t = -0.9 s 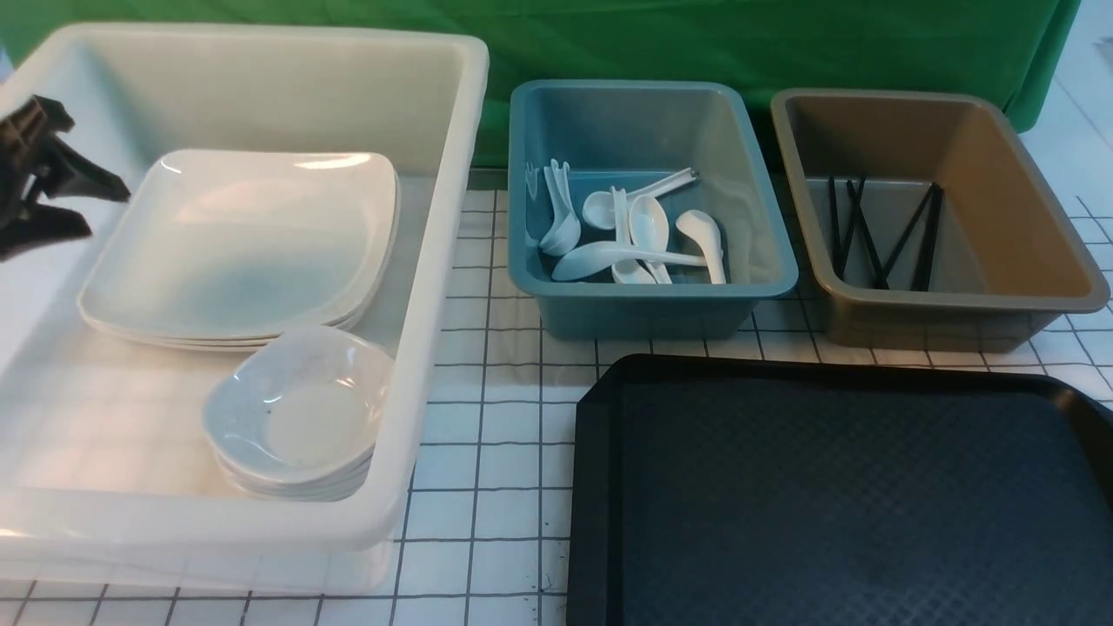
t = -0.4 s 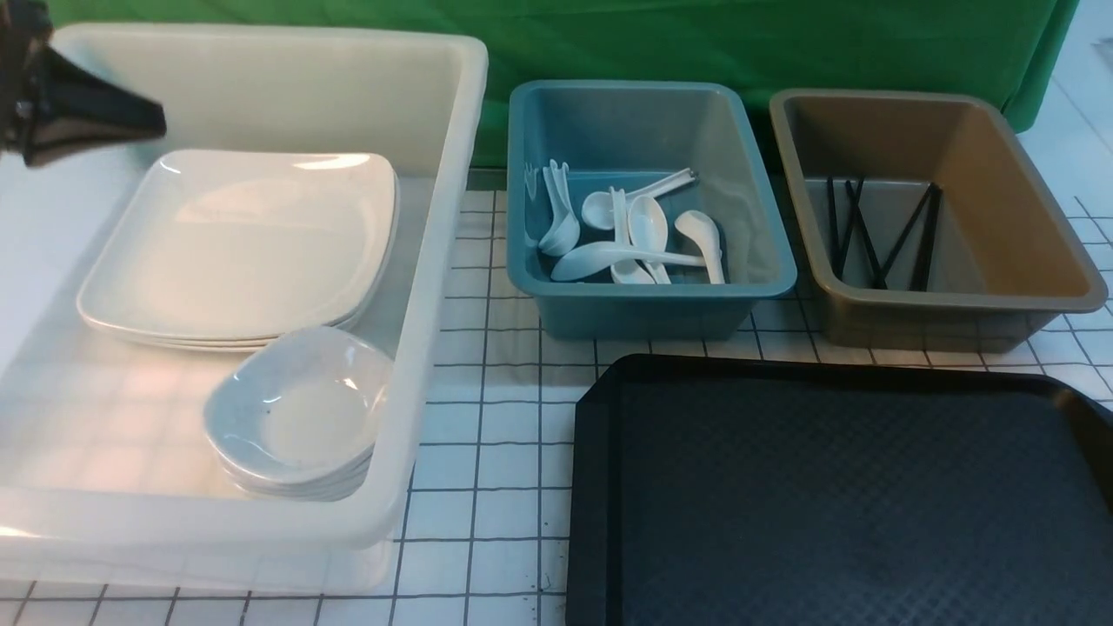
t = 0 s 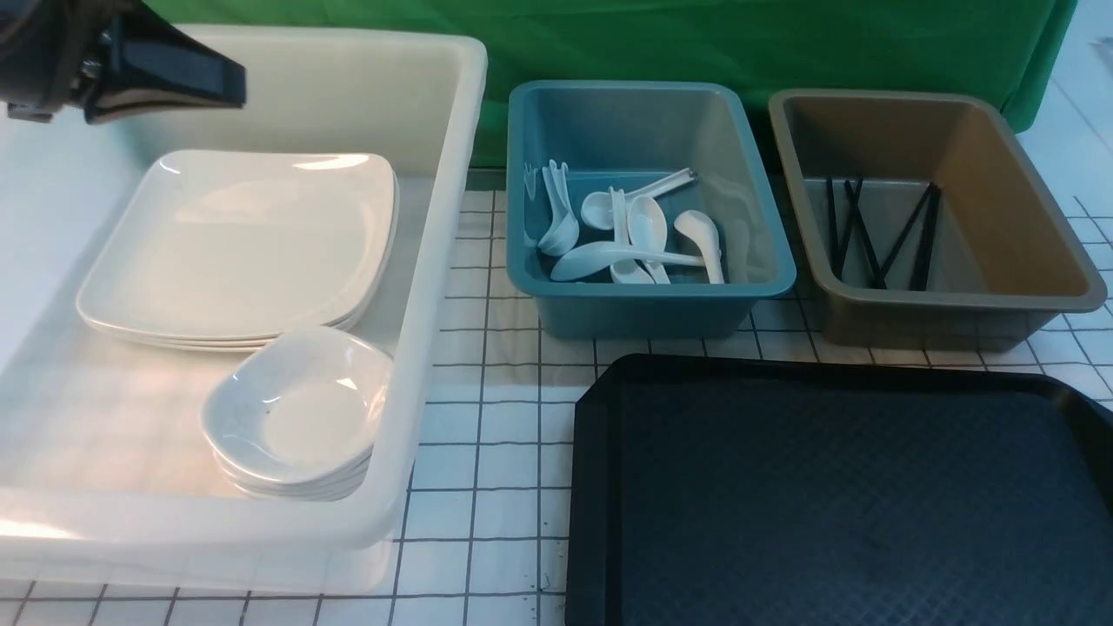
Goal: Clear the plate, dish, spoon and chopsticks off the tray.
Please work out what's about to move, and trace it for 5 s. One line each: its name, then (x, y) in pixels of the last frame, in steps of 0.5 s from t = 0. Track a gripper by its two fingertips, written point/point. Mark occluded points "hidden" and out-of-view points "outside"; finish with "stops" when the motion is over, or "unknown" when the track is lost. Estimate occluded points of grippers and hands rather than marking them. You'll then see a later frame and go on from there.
robot's left gripper: (242, 92)/(242, 92) (238, 114)/(239, 113) (242, 106)/(242, 105) (245, 112)/(246, 112) (232, 139)/(232, 138) (228, 146)/(228, 146) (317, 212)/(318, 212) (371, 237)/(372, 237) (277, 507)/(278, 508) (161, 494)/(162, 495) (97, 457)/(99, 458)

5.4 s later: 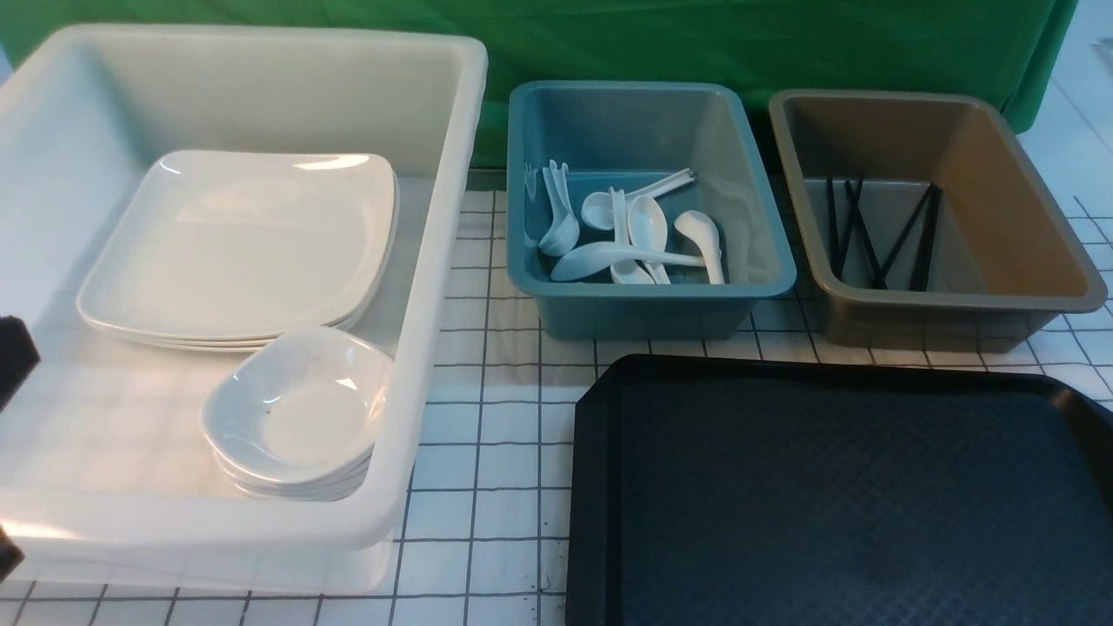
robot's left gripper: (8, 333)/(10, 333) outside outside outside stops

